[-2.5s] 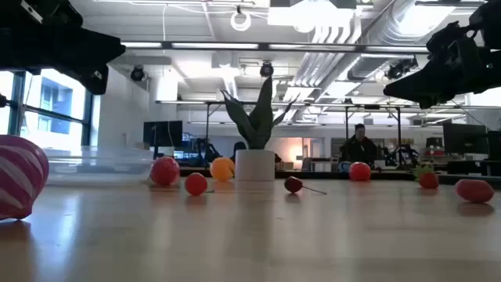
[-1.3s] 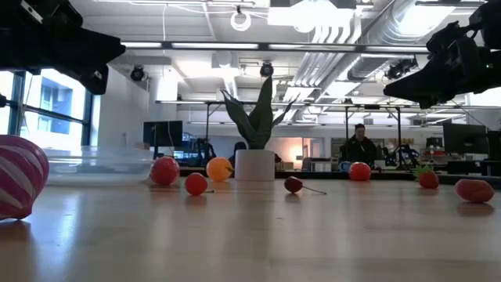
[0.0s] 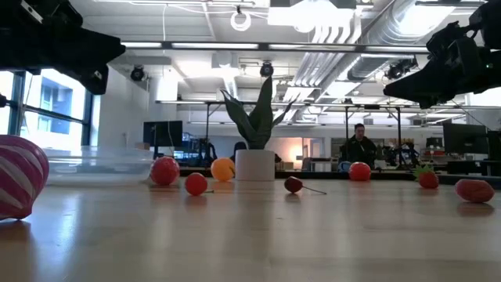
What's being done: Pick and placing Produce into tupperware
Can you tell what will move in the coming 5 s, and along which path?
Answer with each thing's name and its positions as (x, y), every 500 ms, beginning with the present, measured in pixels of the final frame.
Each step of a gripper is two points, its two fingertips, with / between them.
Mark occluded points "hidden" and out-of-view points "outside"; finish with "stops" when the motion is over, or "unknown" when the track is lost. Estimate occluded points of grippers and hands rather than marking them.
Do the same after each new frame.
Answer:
clear plastic container: (92, 166) (92, 166) (92, 166) (92, 166) (92, 166) (92, 166) (93, 166) (109, 166) (129, 166) (162, 167) (181, 168)
bright red cherry: (196, 184) (196, 184) (196, 184) (196, 184) (196, 184) (196, 184) (196, 184) (195, 184) (196, 184) (209, 185) (218, 187)
pinkish-red oval fruit: (164, 171) (164, 171) (164, 171) (164, 171) (164, 171) (164, 171) (166, 171) (189, 172) (209, 172) (222, 170) (224, 170)
robot's left gripper: (127, 51)/(124, 46) (127, 51)/(124, 46) (127, 50)/(124, 46) (123, 1)/outside (123, 77)/(125, 75) (129, 143)/(132, 143) (124, 172)/(126, 172) (147, 179)/(148, 177) (172, 185)/(173, 183) (210, 187)/(211, 185) (237, 174)/(238, 171)
robot's right gripper: (385, 91)/(384, 94) (385, 91)/(384, 94) (384, 85)/(383, 89) (386, 79)/(384, 84) (385, 74)/(384, 80) (385, 73)/(383, 79) (385, 80)/(384, 86) (386, 84)/(384, 89) stops

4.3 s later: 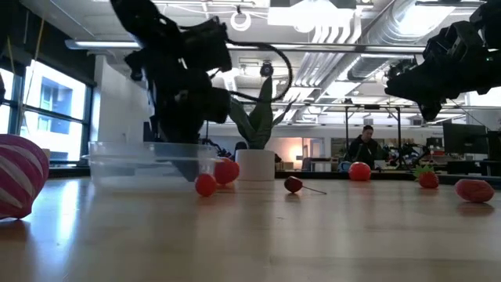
clear plastic container: (153, 167) (178, 168) (187, 168) (190, 163) (196, 165) (203, 167) (207, 168) stops
bright red cherry: (205, 185) (215, 187) (222, 188) (227, 189) (235, 190) (244, 191) (247, 192) (238, 193) stops
robot's left gripper: (202, 181)/(203, 179) (233, 177)/(235, 175) (236, 177)/(237, 174) (248, 188)/(250, 186) (270, 171)/(272, 168) (262, 142)/(264, 140) (218, 85)/(219, 84) (182, 73)/(183, 70) (172, 68)/(170, 64) (144, 47)/(142, 44) (138, 63)/(136, 60)
robot's right gripper: (386, 87)/(385, 92) (387, 87)/(385, 92) (387, 87)/(386, 92) (387, 87)/(386, 93) (387, 88)/(386, 93) (387, 88)/(385, 93) (387, 88)/(385, 94) (386, 86)/(384, 91) (385, 78)/(383, 83) stops

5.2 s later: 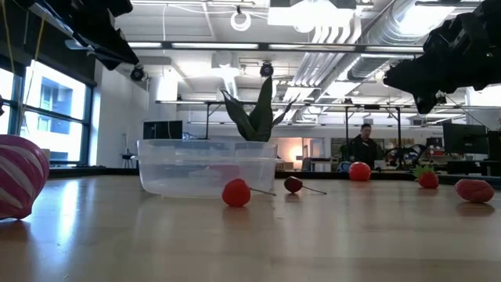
robot's right gripper: (385, 77)/(383, 82) (382, 59)/(380, 65) (393, 10)/(392, 17) (393, 64)/(400, 69) (400, 112)/(421, 117) (422, 131)/(444, 131) (421, 135)/(443, 134) (422, 159)/(444, 159) (417, 175)/(440, 177) (417, 175)/(439, 177) (411, 188)/(433, 189)

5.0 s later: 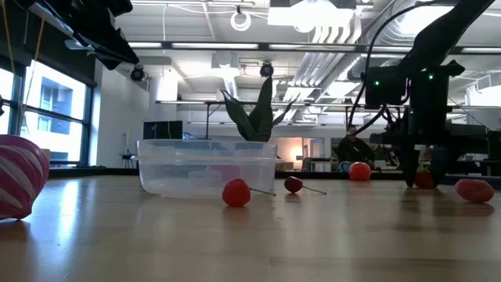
strawberry with green leaves: (424, 178) (424, 178) (423, 178) (408, 167) (334, 104) (270, 39) (227, 104) (221, 149) (227, 167) (229, 170) (231, 173)
robot's right gripper: (411, 188)/(433, 189) (413, 189)/(432, 190) (414, 189)/(431, 190) (394, 179)/(408, 180) (315, 103)/(324, 109) (264, 32)/(268, 43) (215, 107)/(219, 114) (219, 161)/(223, 165) (226, 175)/(229, 177) stops

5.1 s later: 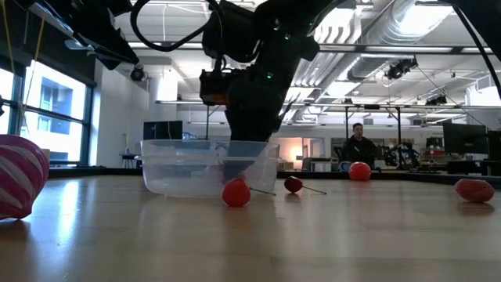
robot's right gripper: (227, 177)/(231, 178) (227, 152)/(230, 157) (255, 125)/(259, 128) (301, 127)/(306, 122) (315, 129)/(320, 122) (326, 85)/(338, 84) (354, 100)/(370, 98) (340, 135)/(357, 134) (345, 148)/(363, 146) (353, 167)/(371, 166) (347, 173)/(366, 174)

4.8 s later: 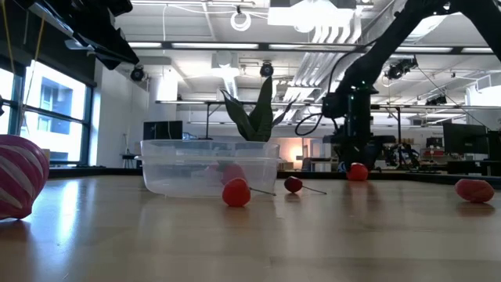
red tomato: (357, 172) (350, 172) (349, 172) (348, 172) (349, 172) (349, 172) (343, 159) (336, 144) (328, 129) (300, 91) (267, 46)
robot's right gripper: (348, 172)/(367, 172) (341, 172)/(359, 174) (339, 174)/(358, 175) (339, 174)/(357, 175) (338, 176)/(357, 177) (337, 180)/(357, 182) (339, 181)/(357, 182) (331, 168)/(349, 171) (315, 138)/(330, 144) (287, 75)/(296, 89) (251, 41)/(256, 61)

